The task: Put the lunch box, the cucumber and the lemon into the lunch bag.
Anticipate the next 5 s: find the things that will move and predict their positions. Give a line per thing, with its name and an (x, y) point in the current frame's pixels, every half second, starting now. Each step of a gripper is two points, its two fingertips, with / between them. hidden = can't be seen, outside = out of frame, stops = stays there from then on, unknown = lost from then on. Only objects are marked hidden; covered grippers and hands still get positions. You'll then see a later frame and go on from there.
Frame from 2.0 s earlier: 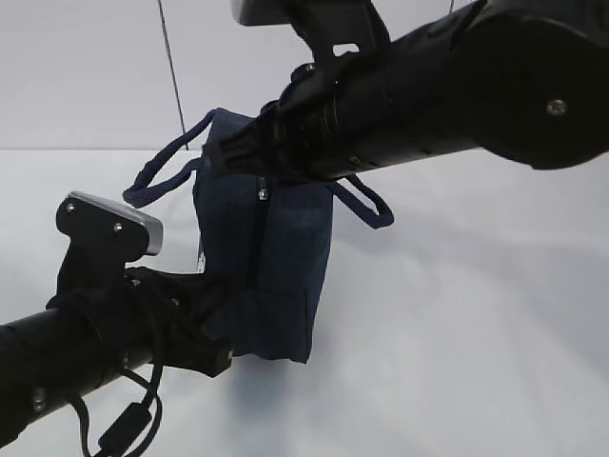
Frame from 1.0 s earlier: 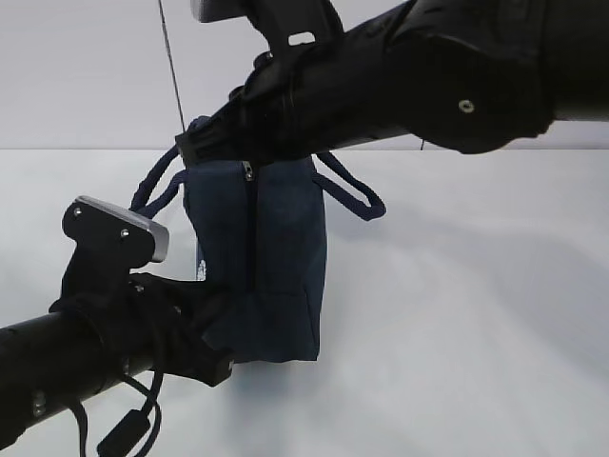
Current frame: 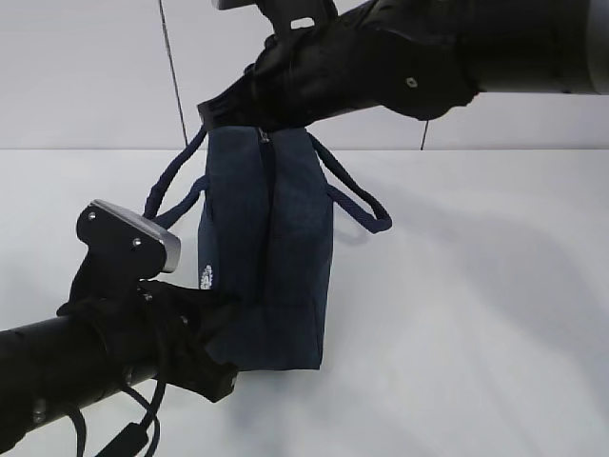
navy blue lunch bag: (265, 245) (267, 245) (269, 246) (269, 246) (268, 245) (267, 244) (262, 245) (258, 246) (257, 246) (254, 247) (249, 255)
robot's left gripper: (238, 312)/(240, 313) (240, 315)/(242, 316) (240, 319)/(241, 320) (241, 321)/(242, 322) (243, 321)/(245, 322) (227, 311)/(234, 315) (176, 260)/(211, 269) (101, 141)/(136, 133) (162, 158)/(195, 149) (209, 185)/(238, 176) (233, 198)/(233, 198)
robot's right gripper: (256, 105)/(256, 105) (257, 85)/(257, 85) (257, 80)/(257, 80) (270, 87)/(270, 87) (279, 95)/(279, 95) (285, 96)/(285, 96) (288, 103)/(288, 103) (285, 103)/(285, 103) (286, 107)/(286, 107) (287, 112)/(287, 112) (283, 115)/(283, 115)

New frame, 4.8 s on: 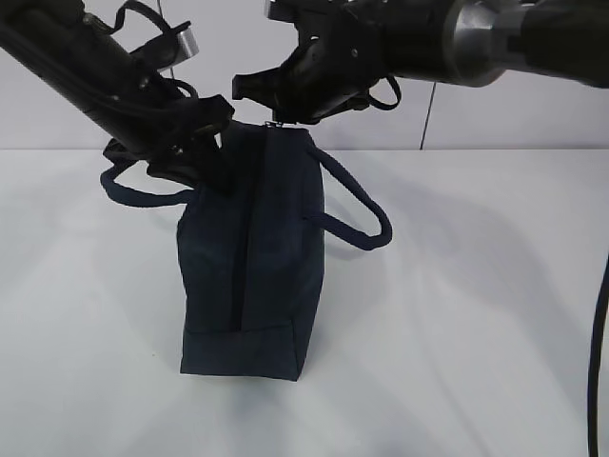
navy blue lunch bag: (251, 249) (247, 264) (249, 269) (251, 275) (245, 281) (240, 286) (235, 291) (231, 296) (229, 300) (227, 304) (226, 305)
robot's left gripper: (230, 192)/(234, 191) (230, 211)/(230, 211) (246, 221)/(246, 221) (240, 219)/(240, 219) (233, 224)/(234, 224) (228, 227)/(228, 227) (225, 229)/(225, 229) (220, 234)/(220, 234) stops
robot's right gripper: (285, 114)/(285, 114) (283, 115)/(283, 115) (289, 115)/(290, 115) (291, 129)/(291, 129) (304, 134)/(304, 134) (306, 154)/(306, 154) (304, 171)/(304, 171) (314, 163)/(314, 163) (319, 177)/(319, 177) (319, 196)/(319, 196) (320, 202)/(320, 202)

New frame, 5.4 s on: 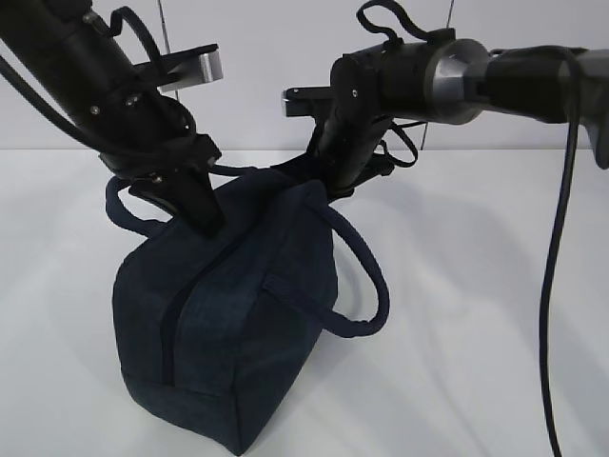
robot's left gripper: (216, 232)/(216, 232) (214, 233)/(214, 233) (213, 233)/(213, 233) (198, 235)/(201, 236) (182, 215)/(206, 219) (141, 158)/(169, 162) (37, 50)/(68, 51) outside outside stops
robot's right gripper: (321, 203)/(321, 203) (317, 210)/(335, 207) (305, 160)/(343, 157) (305, 111)/(345, 105) (318, 68)/(361, 61) (395, 74)/(444, 59) (519, 57)/(579, 40) outside outside stops

